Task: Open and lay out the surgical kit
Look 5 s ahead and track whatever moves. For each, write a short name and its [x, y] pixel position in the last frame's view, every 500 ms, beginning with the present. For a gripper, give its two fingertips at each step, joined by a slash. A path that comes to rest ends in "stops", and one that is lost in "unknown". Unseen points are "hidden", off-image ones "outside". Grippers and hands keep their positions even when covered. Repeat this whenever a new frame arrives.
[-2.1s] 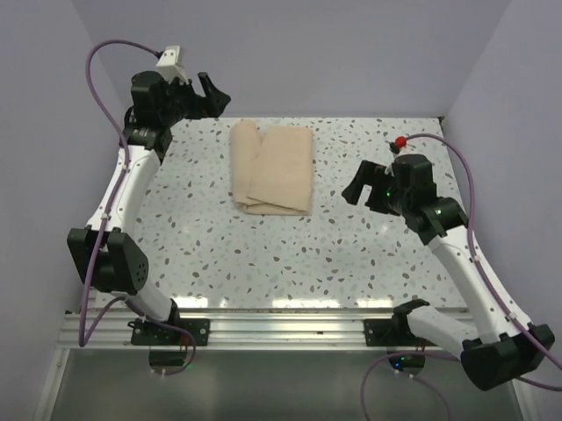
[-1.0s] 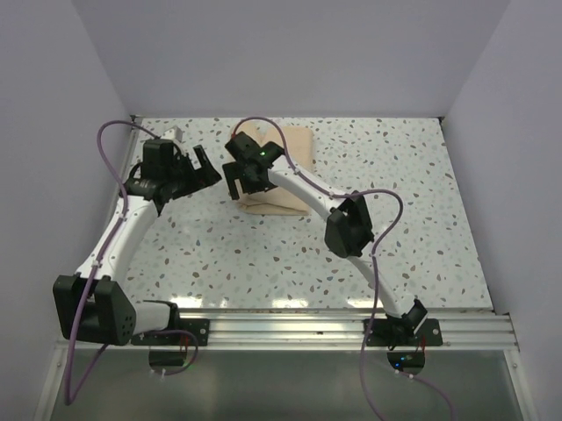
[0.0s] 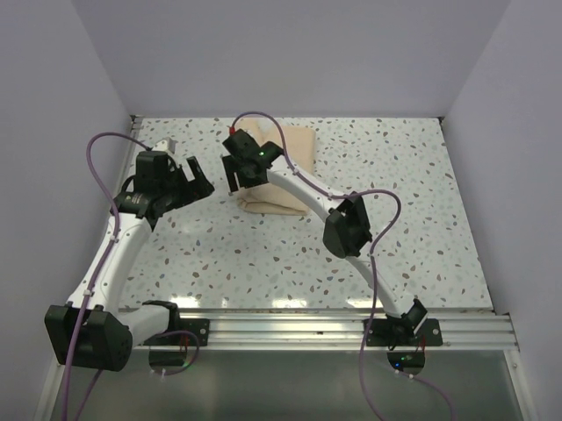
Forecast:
beige wrap cloth: [275, 168] [274, 168] [274, 168] [278, 169] [287, 170] [304, 170] [305, 170] [303, 169] [296, 164] stops
robot's left gripper: [186, 198]/[213, 188] [187, 199]/[213, 189] [188, 199]/[215, 189] [191, 190]/[218, 183] [224, 155]/[253, 155] [262, 179]/[287, 188] [277, 186]/[300, 198] [277, 187]/[298, 198] [263, 180]/[280, 187] [256, 166]/[276, 173] [252, 171]/[271, 177]
robot's right gripper: [237, 187]/[260, 181] [242, 179]/[259, 175] [252, 189]/[255, 189] [276, 171]/[277, 171] [326, 168]/[326, 168] [369, 183]/[398, 187] stops

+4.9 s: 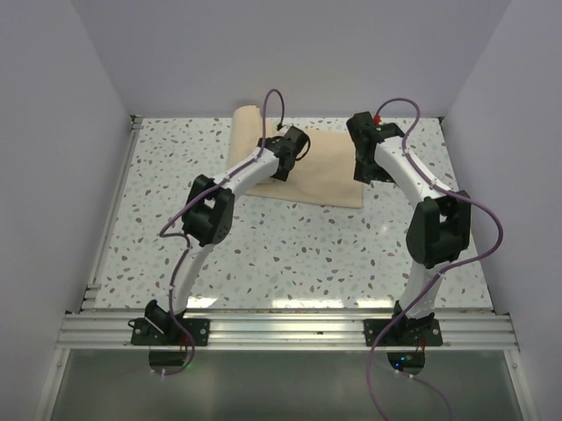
beige wrap cloth: [293, 162] [293, 162] [265, 157] [263, 159] stops
robot's left gripper: [253, 168]/[272, 175] [261, 174]/[261, 174] [177, 143]/[182, 142] [160, 188]/[188, 182] [155, 189]/[184, 179] [152, 220]/[182, 209] [152, 223]/[182, 212] [152, 230]/[182, 218] stops
robot's right gripper: [371, 182]/[401, 184] [370, 184]/[399, 186] [356, 173]/[384, 175] [329, 143]/[356, 149] [338, 129]/[357, 137] [340, 131]/[355, 141] [343, 126]/[359, 135] [340, 124]/[356, 133] [338, 126]/[352, 135] [339, 130]/[353, 138] [340, 133]/[353, 141]

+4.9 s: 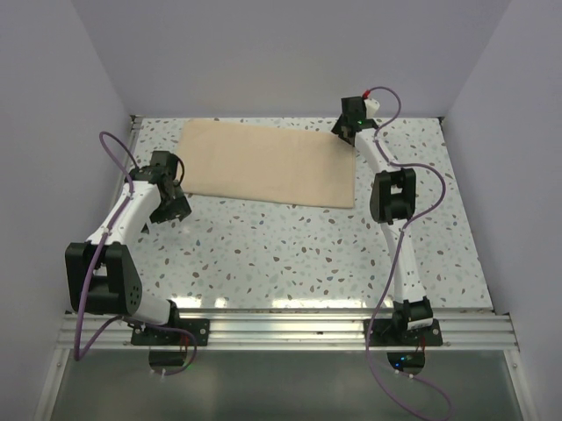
beige wrap cloth: [264, 163] [264, 163] [264, 163] [264, 163] [264, 163] [264, 164] [266, 171] [268, 176] stops
robot's left gripper: [149, 231]/[178, 220] [149, 231]/[178, 220] [147, 233]/[177, 222] [147, 233]/[177, 222] [150, 230]/[180, 219] [152, 227]/[182, 216] [153, 213]/[183, 201] [155, 177]/[184, 165] [165, 187]/[194, 175] [165, 197]/[193, 185] [164, 196]/[193, 185]
robot's right gripper: [339, 132]/[353, 140] [342, 134]/[354, 141] [351, 140]/[352, 141] [346, 140]/[346, 140] [314, 131]/[314, 131] [301, 159]/[301, 159] [290, 211]/[290, 211] [363, 279]/[370, 278] [300, 251]/[330, 248] [268, 254]/[295, 247] [285, 253]/[296, 249]

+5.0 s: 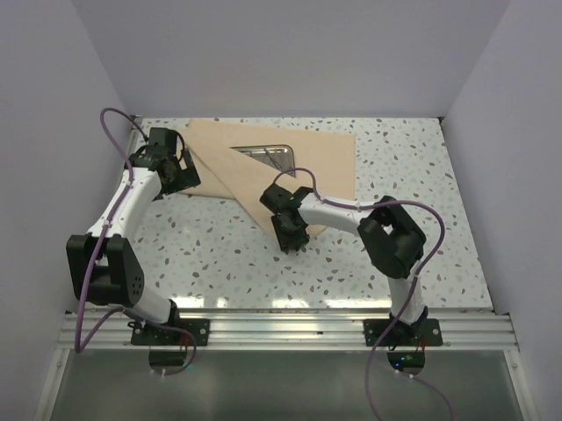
beige wrap cloth: [268, 176] [268, 177] [263, 216] [262, 225] stops
steel scissors: [278, 165] [278, 165] [283, 175] stops
robot's left gripper: [164, 196]/[193, 185] [163, 194]/[192, 183] [163, 164]/[192, 152] [177, 169]/[205, 160] [240, 159]/[256, 159] [241, 188]/[254, 190] [239, 189]/[252, 190] [244, 189]/[244, 189] [226, 172]/[226, 172] [227, 199]/[227, 199] [238, 191]/[238, 191]
robot's right gripper: [287, 252]/[295, 250] [301, 256]/[302, 256] [356, 298]/[375, 292] [312, 253]/[344, 244] [295, 220]/[326, 212] [322, 225]/[354, 220] [321, 226]/[353, 221] [324, 228]/[356, 224] [334, 232]/[368, 230] [339, 244]/[372, 240] [339, 252]/[371, 247]

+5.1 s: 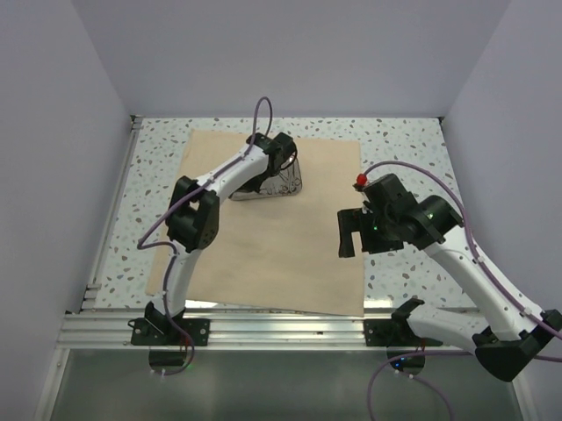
steel instrument tray: [263, 176] [263, 176] [263, 176] [263, 176] [264, 176] [264, 176] [264, 177] [265, 179] [268, 192] [276, 218] [285, 249]
steel tweezers: hidden [248, 184] [249, 189] [246, 191] [245, 191] [245, 191] [245, 191] [246, 193] [252, 207] [263, 236] [276, 269]
steel scissors: [284, 177] [284, 177] [284, 177] [284, 177] [284, 177] [284, 177] [284, 178] [284, 180] [288, 194] [296, 219] [307, 250]
robot's left gripper: [235, 190]/[235, 190] [254, 177]/[254, 177] [254, 198]/[254, 198] [231, 187]/[257, 182] [218, 180]/[232, 178] [220, 185]/[230, 184] [221, 183]/[226, 182] [227, 181]/[227, 181] [226, 189]/[226, 189] [222, 214]/[222, 214] [245, 250]/[245, 250]
robot's right gripper: [341, 253]/[372, 249] [335, 255]/[366, 251] [330, 249]/[361, 246] [322, 236]/[353, 233] [297, 173]/[319, 173] [298, 173]/[312, 173] [301, 174]/[301, 174] [302, 175]/[302, 175] [312, 188]/[312, 188] [318, 217]/[318, 217] [333, 230]/[333, 230]

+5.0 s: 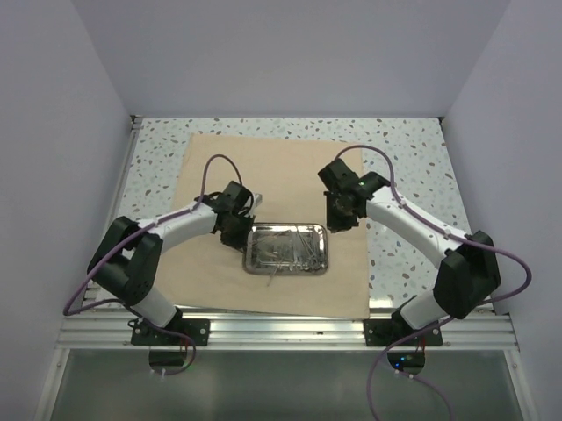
steel instrument tray: [285, 249] [284, 258] [284, 267] stops
steel tweezers: [276, 269] [274, 291] [273, 312] [273, 312] [273, 312] [272, 303] [253, 184] [248, 175] [243, 172] stops
steel scissors: [307, 251] [307, 262] [306, 273] stops
robot's left gripper: [245, 250]/[245, 250] [235, 254]/[249, 258] [257, 238]/[282, 250] [271, 293]/[285, 301] [272, 296]/[284, 302] [284, 287]/[284, 287] [257, 166]/[257, 166] [247, 158]/[250, 159] [230, 162]/[258, 165] [256, 230]/[277, 231] [268, 232]/[289, 232]
robot's right gripper: [333, 230]/[333, 230] [327, 233]/[349, 233] [330, 238]/[356, 238] [340, 252]/[366, 251] [347, 255]/[374, 253] [349, 252]/[375, 249] [345, 240]/[372, 239] [344, 238]/[370, 238] [342, 237]/[368, 236] [339, 241]/[364, 241] [342, 245]/[367, 243]

